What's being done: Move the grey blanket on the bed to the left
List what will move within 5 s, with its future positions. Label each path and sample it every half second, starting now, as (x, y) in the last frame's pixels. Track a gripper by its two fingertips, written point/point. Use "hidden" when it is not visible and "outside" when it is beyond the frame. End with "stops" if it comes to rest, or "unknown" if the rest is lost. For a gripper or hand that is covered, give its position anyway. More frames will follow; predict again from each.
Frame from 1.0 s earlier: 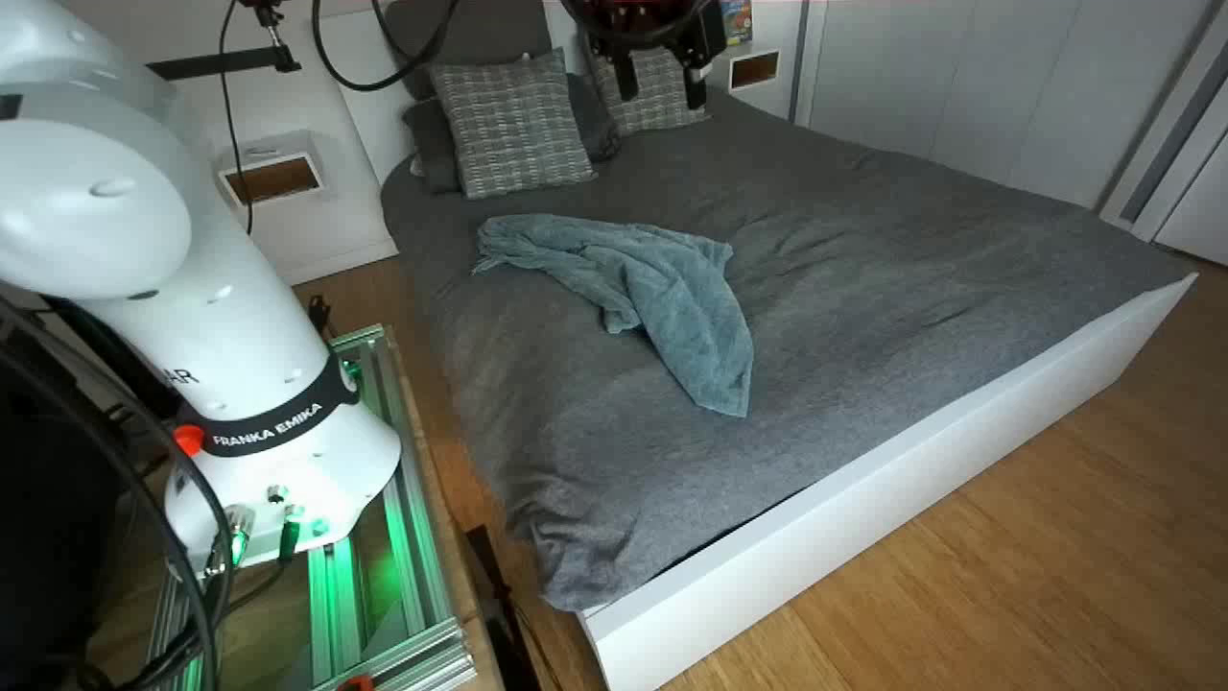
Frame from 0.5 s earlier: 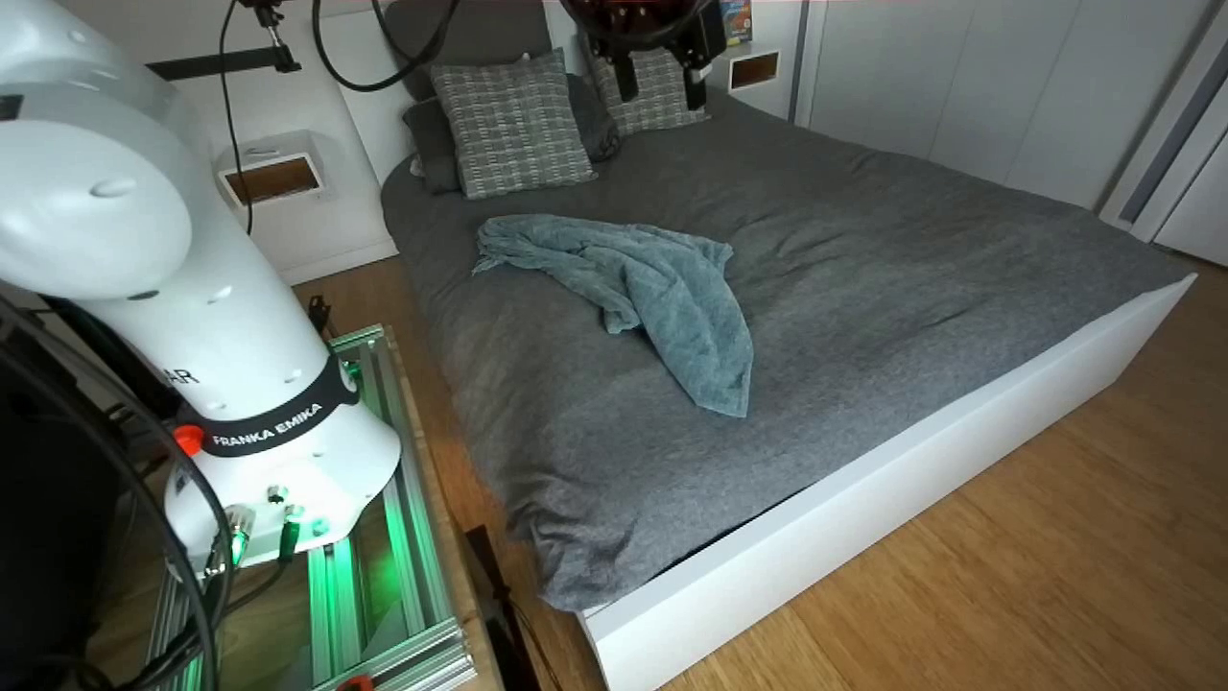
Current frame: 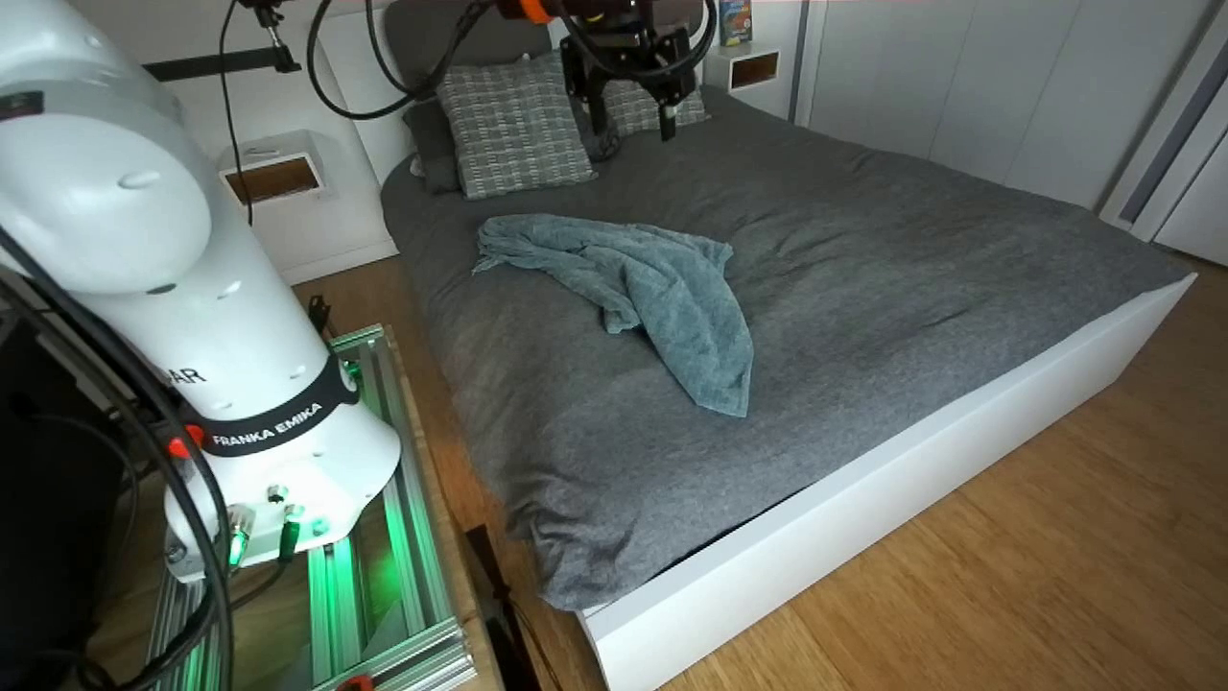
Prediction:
gripper: (670, 137)/(607, 133) (659, 184)/(601, 190) (656, 204)/(606, 217) (650, 206)/(602, 220) (627, 231)/(581, 243) (605, 272)/(563, 282) (610, 275)/(570, 288) (603, 284)/(566, 298) (615, 288)/(583, 309) (622, 285)/(594, 309) (622, 294)/(608, 306)

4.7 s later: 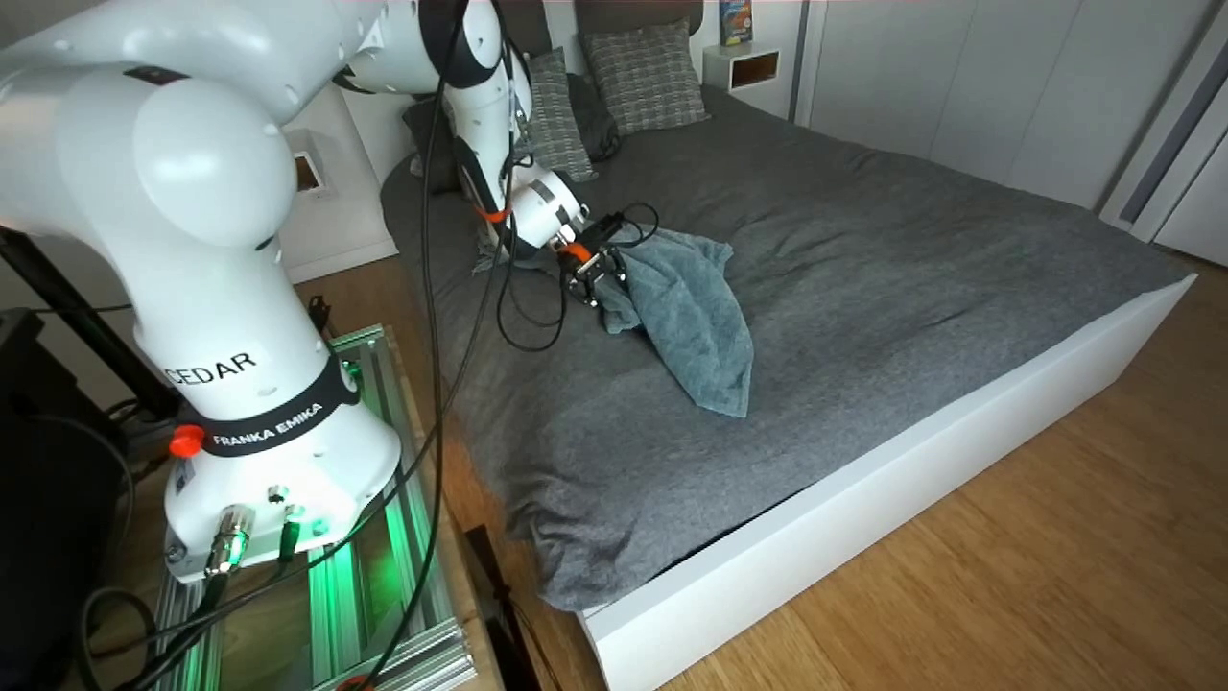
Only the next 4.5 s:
blue-grey blanket: (643, 290) (643, 290) (642, 291) (637, 293) (631, 295) (628, 297) (624, 299) (617, 301) (612, 307) (599, 311)
gripper: (625, 289)/(604, 309) (615, 296)/(608, 302) (601, 288)/(597, 290) (568, 269)/(564, 272) (528, 265)/(524, 267) (506, 269)/(502, 271) (499, 270)/(494, 271) (480, 272)/(475, 273) (477, 269)/(462, 273) (542, 242)/(501, 251)

